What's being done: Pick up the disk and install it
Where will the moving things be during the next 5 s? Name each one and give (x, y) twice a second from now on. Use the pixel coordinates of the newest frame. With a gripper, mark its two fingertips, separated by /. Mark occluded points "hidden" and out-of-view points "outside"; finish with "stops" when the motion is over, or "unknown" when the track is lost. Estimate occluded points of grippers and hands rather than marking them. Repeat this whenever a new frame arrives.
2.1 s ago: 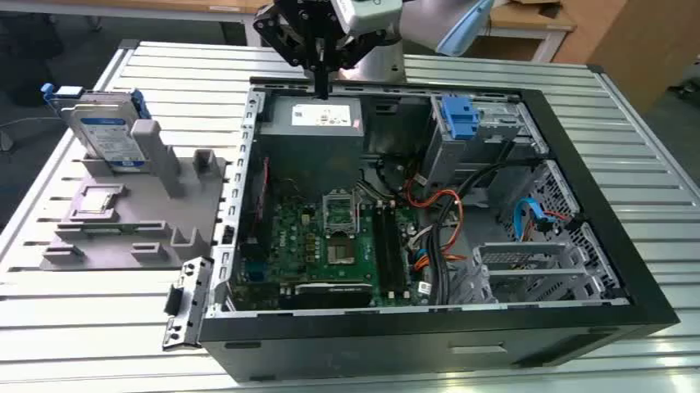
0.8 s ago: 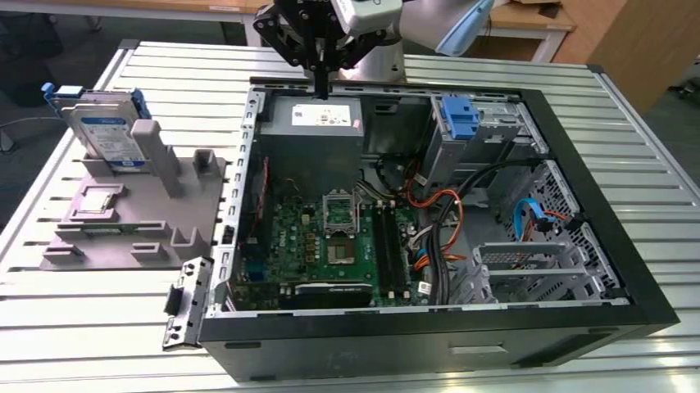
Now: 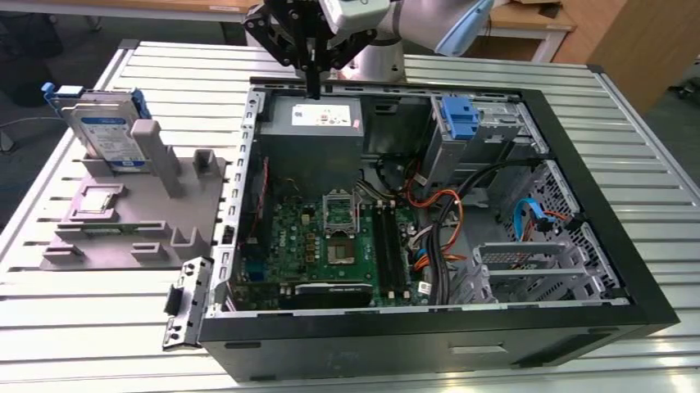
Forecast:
gripper: (318, 99)/(318, 99) (316, 99)/(316, 99) (316, 99)/(316, 99) (315, 98)/(315, 98) (314, 98)/(314, 98) (314, 98)/(314, 98) (312, 98)/(312, 98) (308, 98)/(308, 98) (305, 98)/(305, 98) (301, 98)/(301, 98) (298, 98)/(298, 98)

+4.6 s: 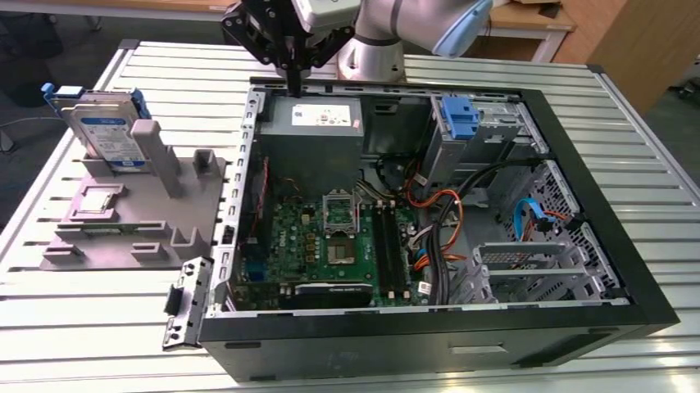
gripper: (301, 98)/(301, 98) (297, 98)/(297, 98) (293, 98)/(293, 98) (290, 96)/(290, 96) (288, 95)/(287, 95) (285, 94)/(285, 94) (283, 94)/(283, 94) (280, 93)/(280, 93) (276, 93)/(276, 93) (273, 92)/(273, 92) (270, 91)/(270, 91)

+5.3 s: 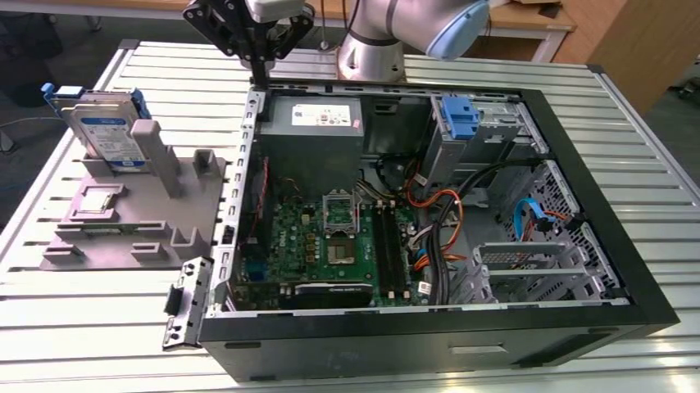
gripper: (268, 91)/(268, 91) (266, 90)/(266, 90) (264, 90)/(264, 90) (264, 90)/(263, 90) (261, 90)/(261, 90) (257, 90)/(257, 90) (253, 90)/(253, 90) (248, 90)/(247, 90) (243, 90)/(243, 90) (240, 90)/(240, 90) (236, 91)/(236, 91)

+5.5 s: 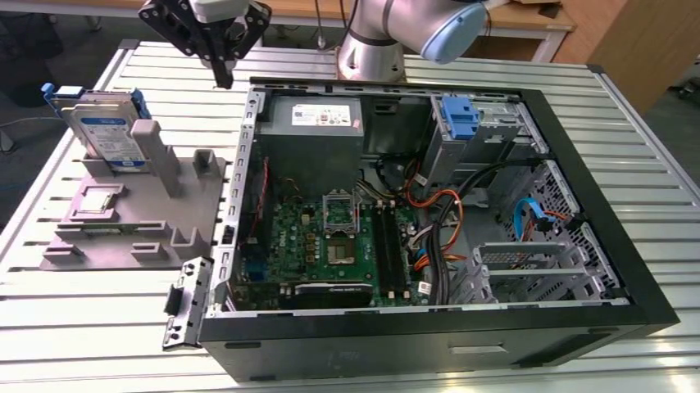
gripper: (232, 91)/(232, 91) (228, 91)/(228, 91) (225, 91)/(225, 91) (221, 91)/(221, 91) (218, 91)/(217, 91) (214, 91)/(213, 91) (210, 91)/(210, 91) (206, 90)/(206, 90) (203, 90)/(202, 90) (199, 89)/(199, 89) (196, 89)/(195, 89)

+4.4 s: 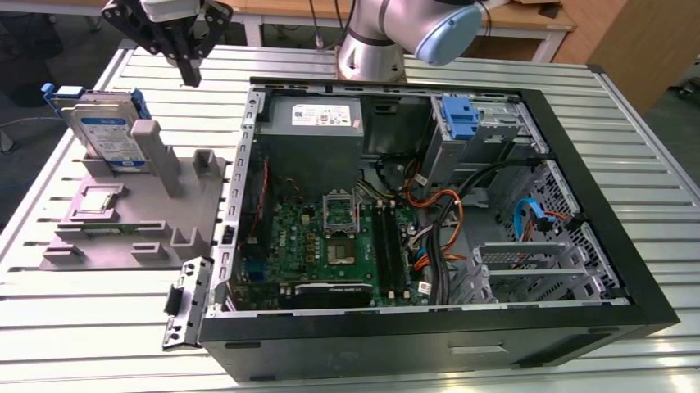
gripper: (200, 90)/(200, 90) (196, 89)/(196, 89) (192, 88)/(192, 88) (189, 87)/(188, 87) (184, 87)/(184, 87) (179, 87)/(179, 87) (174, 87)/(174, 87) (171, 86)/(171, 86) (167, 86)/(167, 86) (163, 86)/(163, 86) (159, 86)/(159, 86)

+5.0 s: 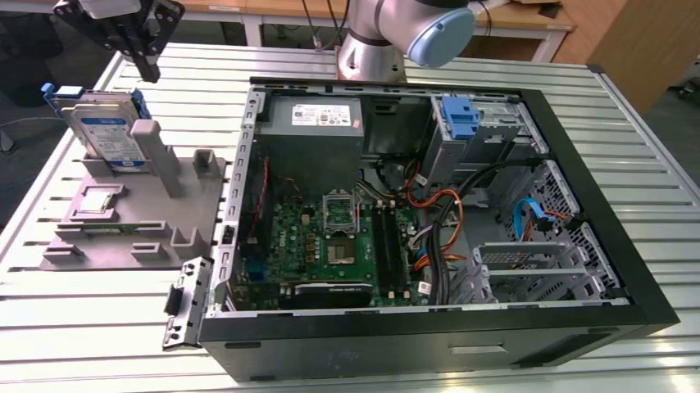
gripper: (159, 86)/(159, 86) (155, 86)/(154, 86) (150, 87)/(150, 87) (146, 87)/(146, 87) (141, 87)/(141, 87) (136, 87)/(136, 87) (131, 87)/(131, 87) (125, 87)/(125, 87) (120, 87)/(120, 87) (115, 87)/(115, 87) (110, 87)/(110, 87)

